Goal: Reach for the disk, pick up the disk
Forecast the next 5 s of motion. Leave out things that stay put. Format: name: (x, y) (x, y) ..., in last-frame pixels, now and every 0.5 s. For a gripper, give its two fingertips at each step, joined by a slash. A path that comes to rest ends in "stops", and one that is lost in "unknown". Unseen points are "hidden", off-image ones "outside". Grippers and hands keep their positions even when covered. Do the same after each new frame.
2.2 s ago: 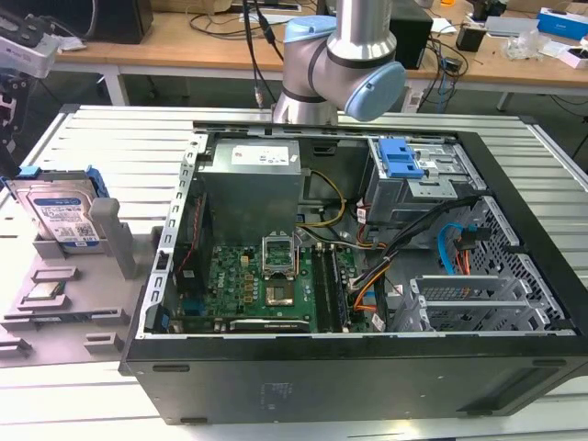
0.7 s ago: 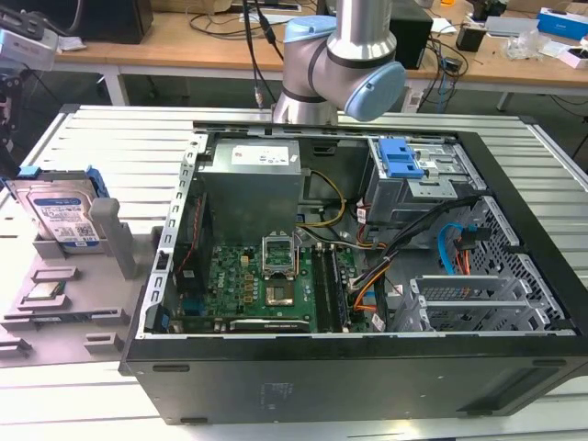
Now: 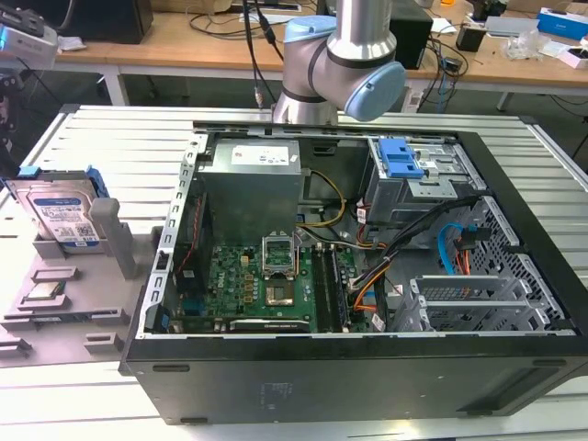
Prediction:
black two-finger gripper: (12, 169)/(0, 192) (12, 168)/(0, 192) (12, 168)/(0, 191) (13, 166)/(0, 190) (15, 164)/(0, 189) (18, 162)/(0, 187) (22, 160)/(2, 185) (29, 155)/(10, 180) (35, 156)/(17, 182) (40, 163)/(25, 188) (45, 172)/(31, 199)

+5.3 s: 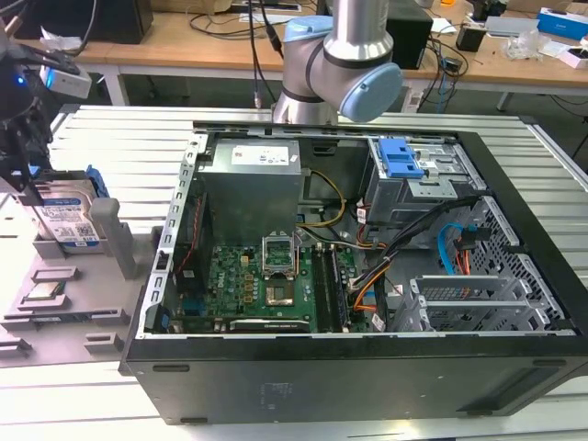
black two-finger gripper: (48, 177)/(34, 205) (51, 181)/(38, 210) (53, 184)/(41, 212) (53, 184)/(41, 212) (53, 185)/(42, 212) (52, 187)/(43, 211) (52, 189)/(44, 210) (51, 191)/(44, 209) (50, 192)/(45, 208) (48, 188)/(43, 204) (46, 185)/(40, 200)

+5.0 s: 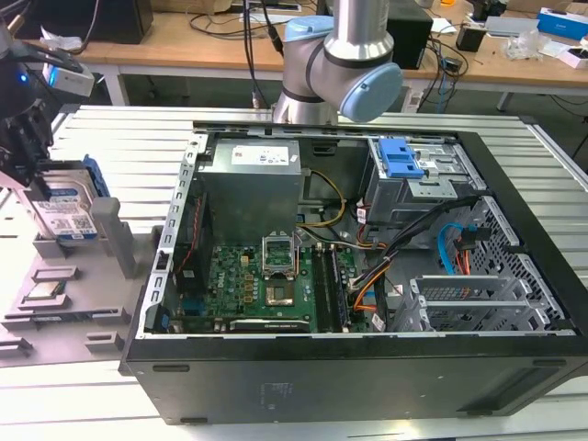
hard disk in blue caddy: (63, 203) (59, 194) (57, 188) (55, 183) (52, 177) (48, 166) (43, 151) (37, 137) (32, 123) (26, 108) (20, 93)
black two-finger gripper: (46, 185)/(40, 200) (41, 175)/(35, 190) (37, 168)/(32, 184) (34, 163)/(29, 179) (31, 155)/(25, 171) outside outside outside outside outside outside

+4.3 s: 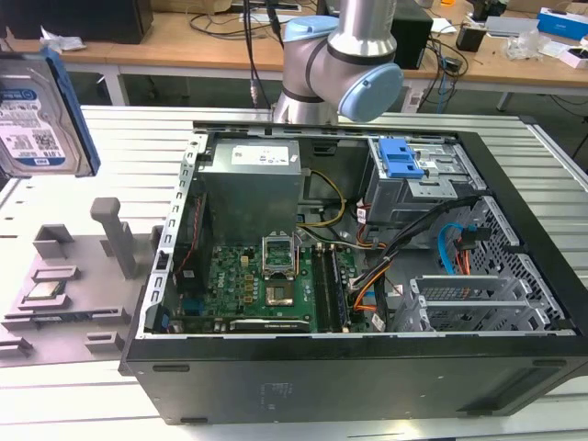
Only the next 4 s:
hard disk in blue caddy: (28, 114) (23, 99) (17, 85) (11, 70) (15, 69) (23, 69) (47, 70) (71, 70) (95, 71)

